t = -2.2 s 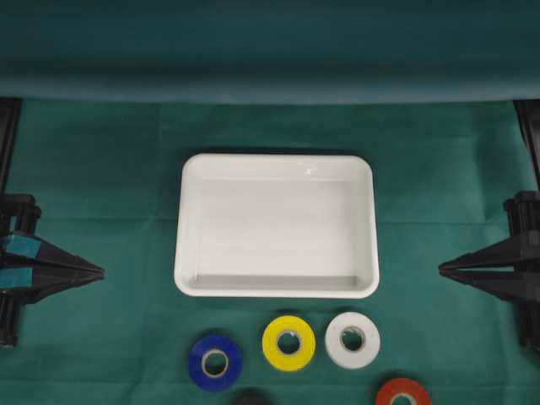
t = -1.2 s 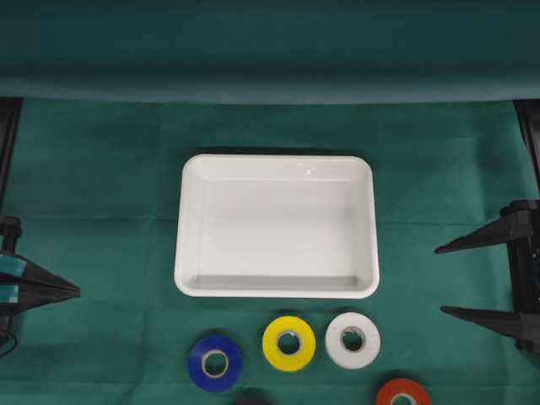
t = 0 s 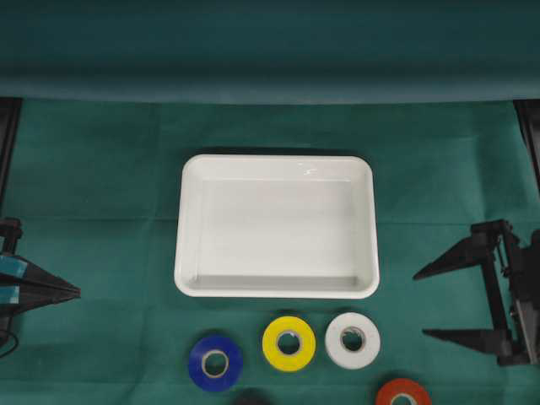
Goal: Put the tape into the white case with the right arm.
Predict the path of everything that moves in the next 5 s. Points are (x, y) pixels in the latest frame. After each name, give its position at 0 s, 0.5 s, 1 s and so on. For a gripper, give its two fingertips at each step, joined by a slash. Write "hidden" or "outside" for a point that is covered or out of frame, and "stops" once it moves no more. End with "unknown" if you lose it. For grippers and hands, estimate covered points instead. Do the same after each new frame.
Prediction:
right gripper: (413, 278)/(423, 332) (401, 327)/(419, 380) (381, 341)/(400, 394) (313, 385)/(335, 403) (268, 403)/(289, 403) (254, 403)/(274, 403) (248, 403)/(267, 403) (249, 403)/(261, 403) stops

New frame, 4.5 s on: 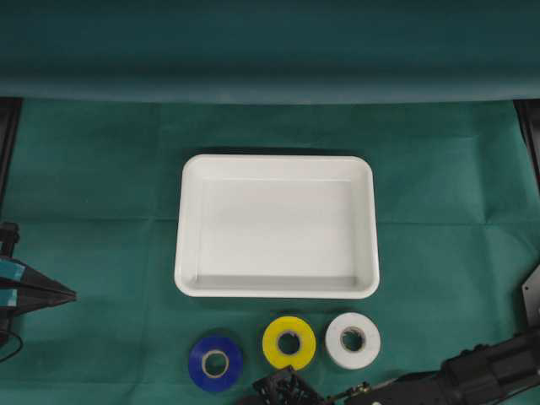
black tape roll: (251, 403) (251, 403) (254, 354) (267, 262) (275, 205) (276, 213) stops
right gripper: (252, 403)/(258, 403) (252, 403)/(258, 403) (255, 363)/(259, 379) (269, 272)/(272, 287) (278, 215)/(280, 229) (277, 218)/(280, 239) (285, 209)/(287, 250) (340, 214)/(338, 262) (398, 230)/(394, 274) (422, 243)/(420, 288) (428, 276)/(433, 323)

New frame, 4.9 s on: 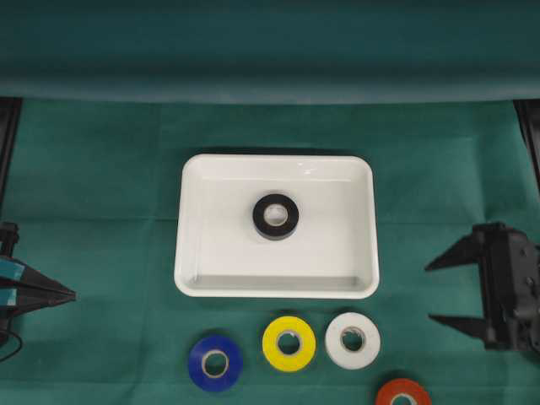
right gripper: (424, 269)/(428, 316) (438, 297)/(448, 345) (431, 306)/(444, 353) (377, 345)/(395, 391) (330, 380)/(352, 403) (308, 397)/(331, 403) (304, 401)/(326, 403) (304, 403)/(323, 403) (304, 403)/(320, 403) (307, 403)/(317, 403) (311, 401)/(317, 403)

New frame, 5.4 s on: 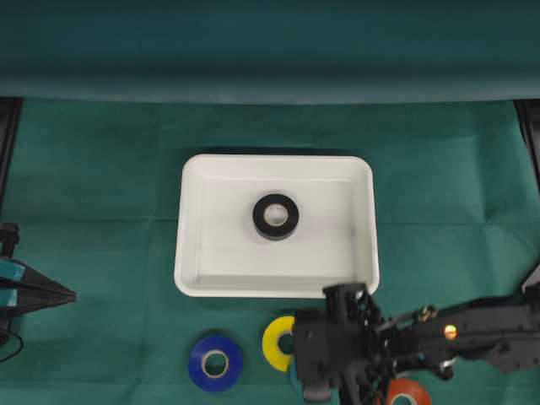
teal tape roll: (315, 376) (322, 288) (328, 215) (329, 208) stops
right gripper: (316, 387)/(321, 403) (323, 286)/(325, 286) (328, 204)/(329, 190) (330, 197)/(331, 184) (352, 196)/(349, 201) (373, 195)/(367, 217) (395, 193)/(386, 234) (417, 212)/(410, 254) (433, 234)/(429, 278) (428, 272)/(434, 317) (429, 280)/(436, 326)

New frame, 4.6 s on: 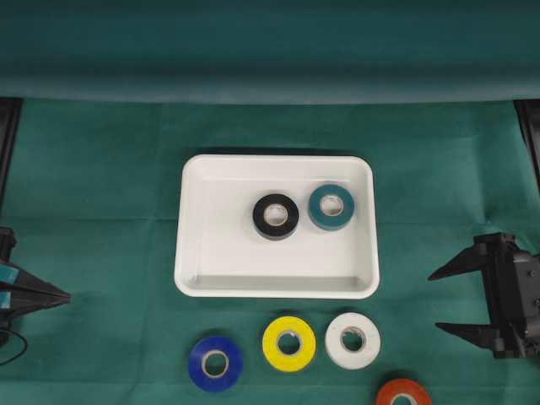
right gripper: (428, 279)/(435, 324) (429, 281)/(436, 326) (425, 283)/(433, 330) (393, 293)/(403, 340) (317, 314)/(327, 362) (250, 339)/(261, 388) (221, 356)/(233, 403) (214, 361)/(226, 403) (207, 365)/(220, 403) (208, 368)/(219, 398) (208, 370)/(218, 394)

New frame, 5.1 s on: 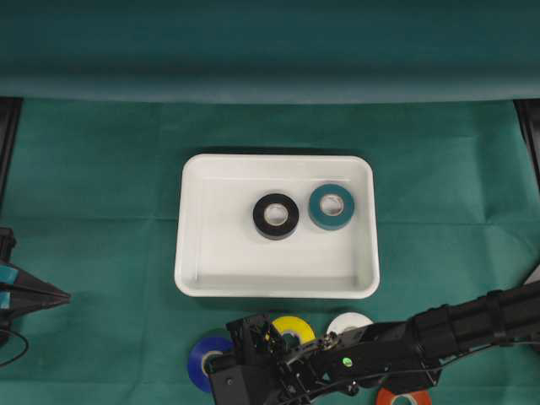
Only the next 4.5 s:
blue tape roll: (214, 364) (211, 364) (210, 345) (212, 277) (219, 218) (227, 185) (228, 200) stops
right gripper: (208, 370)/(218, 394) (208, 373)/(215, 394) (209, 355)/(214, 374) (213, 287)/(216, 304) (219, 227)/(220, 244) (223, 194)/(223, 212) (222, 196)/(221, 224) (230, 188)/(229, 228) (277, 192)/(274, 236) (334, 208)/(331, 252)

